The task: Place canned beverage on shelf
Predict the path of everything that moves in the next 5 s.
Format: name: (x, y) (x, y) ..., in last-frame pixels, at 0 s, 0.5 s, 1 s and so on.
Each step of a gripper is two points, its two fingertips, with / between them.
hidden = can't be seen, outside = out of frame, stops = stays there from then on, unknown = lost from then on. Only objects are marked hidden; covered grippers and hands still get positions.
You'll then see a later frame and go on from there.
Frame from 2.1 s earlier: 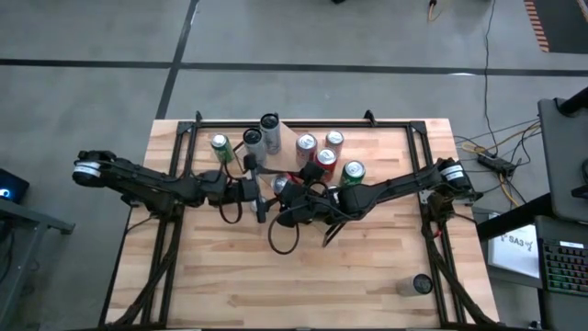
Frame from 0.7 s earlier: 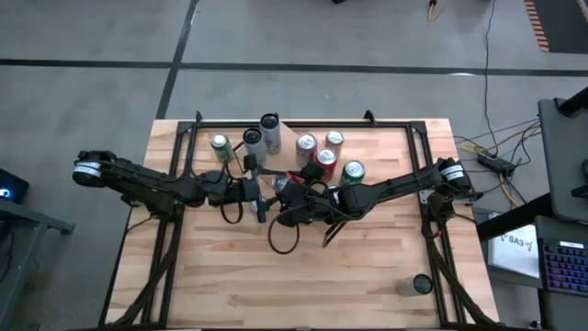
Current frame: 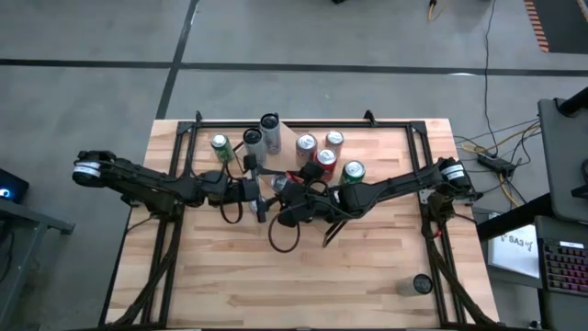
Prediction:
robot's left gripper: (287, 173)/(290, 192) (287, 173)/(290, 192) (287, 173)/(290, 191) (287, 173)/(290, 191) (287, 174)/(290, 192) (286, 174)/(290, 191) (267, 178)/(270, 198) (247, 180)/(248, 203) (242, 181)/(243, 203) stops
robot's right gripper: (276, 193)/(287, 173) (277, 193)/(288, 173) (278, 193)/(289, 172) (278, 192)/(290, 172) (280, 193)/(291, 173) (279, 195)/(290, 174) (283, 188)/(294, 167) (281, 190)/(291, 168) (291, 192)/(297, 170) (294, 192)/(300, 172) (291, 197)/(297, 176)

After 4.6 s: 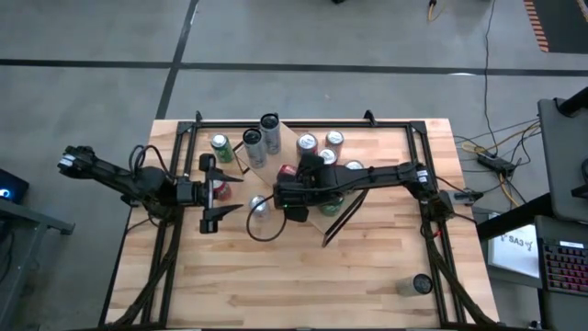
red soda can: (290, 177) (290, 177) (290, 177) (290, 182) (290, 186) (289, 187) (289, 198) (300, 232) (310, 249) (314, 249) (315, 251)
robot's left gripper: (243, 181)/(243, 203) (243, 181)/(243, 204) (243, 182)/(244, 204) (243, 182)/(244, 204) (243, 182)/(244, 204) (243, 182)/(244, 204) (244, 182)/(244, 204) (254, 196)/(253, 219) (268, 212)/(266, 235) (307, 230)/(303, 262) (324, 235)/(318, 269)
robot's right gripper: (294, 193)/(300, 173) (291, 194)/(297, 173) (291, 189)/(297, 169) (291, 195)/(296, 174) (289, 198)/(293, 178) (287, 196)/(291, 178) (286, 205)/(289, 184) (293, 248)/(293, 224) (300, 255)/(303, 231) (303, 257)/(306, 233) (305, 262)/(308, 238)

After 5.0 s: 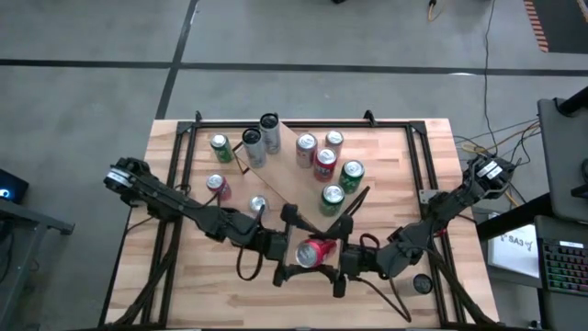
red soda can: (315, 251) (315, 252) (314, 253) (298, 239) (294, 206) (301, 188) stops
robot's left gripper: (324, 235)/(318, 269) (327, 238)/(319, 270) (324, 244)/(319, 269) (312, 234)/(306, 259) (301, 193)/(298, 216) (313, 174)/(311, 195) (316, 176)/(314, 196) (315, 179)/(313, 199) (313, 177)/(312, 198) (312, 176)/(312, 197) (311, 170)/(310, 192)
robot's right gripper: (305, 261)/(308, 238) (305, 264)/(307, 240) (305, 264)/(307, 239) (306, 260)/(310, 230) (328, 238)/(332, 205) (340, 225)/(345, 193) stops

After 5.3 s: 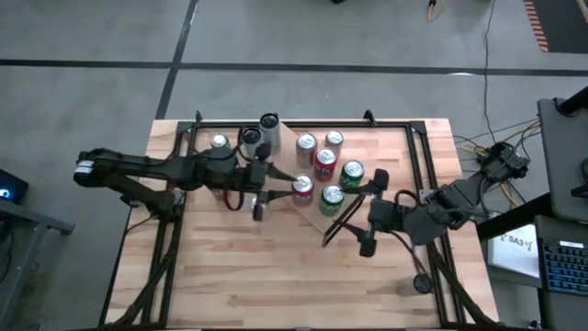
robot's left gripper: (298, 180)/(297, 191) (290, 198)/(290, 198) (287, 202)/(287, 202) (287, 204)/(287, 204) (288, 204)/(288, 204) (289, 199)/(289, 199) (292, 197)/(292, 197) (298, 193)/(298, 193) (293, 182)/(293, 182) (294, 205)/(294, 205) (297, 196)/(297, 196)
robot's right gripper: (332, 218)/(338, 191) (319, 188)/(319, 187) (306, 169)/(306, 169) (303, 176)/(303, 176) (302, 177)/(302, 177) (303, 174)/(303, 174) (307, 177)/(307, 177) (309, 179)/(309, 179) (308, 182)/(308, 182) (311, 177)/(311, 177) (314, 174)/(314, 174)

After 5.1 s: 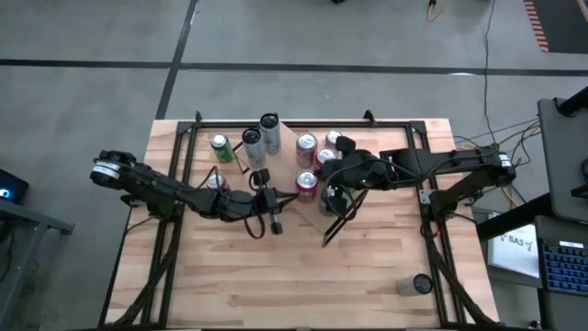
robot's left gripper: (297, 195)/(297, 195) (297, 187)/(297, 187) (298, 197)/(298, 197) (300, 191)/(300, 191) (299, 188)/(299, 188) (300, 186)/(300, 186) (301, 187)/(301, 187) (302, 190)/(302, 190) (303, 187)/(303, 187) (289, 204)/(289, 204) (255, 205)/(255, 205)
robot's right gripper: (314, 173)/(314, 173) (315, 173)/(315, 173) (316, 173)/(316, 173) (316, 173)/(316, 173) (316, 173)/(316, 173) (316, 173)/(316, 173) (317, 173)/(317, 173) (318, 174)/(318, 174) (318, 174)/(318, 174) (317, 179)/(317, 179) (320, 201)/(320, 201)

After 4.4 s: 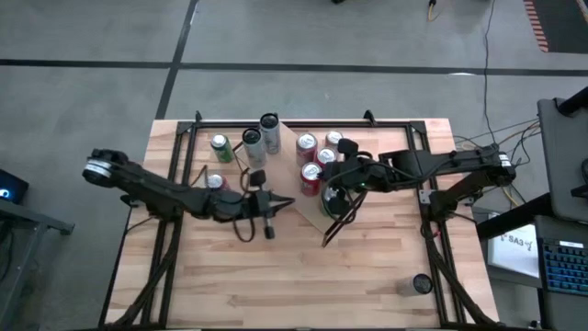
robot's left gripper: (295, 200)/(295, 200) (260, 204)/(260, 204) (253, 226)/(253, 226) (253, 237)/(253, 237) (254, 234)/(254, 234) (252, 225)/(255, 236) (247, 203)/(258, 226) (248, 198)/(262, 219) (244, 193)/(260, 211) (246, 198)/(260, 216) (252, 199)/(266, 217)
robot's right gripper: (318, 176)/(318, 176) (318, 196)/(318, 196) (331, 218)/(331, 218) (352, 242)/(352, 242) (353, 252)/(353, 252) (350, 252)/(350, 252) (350, 253)/(350, 253) (350, 251)/(350, 251) (349, 251)/(349, 251) (349, 249)/(349, 249) (348, 247)/(348, 247)

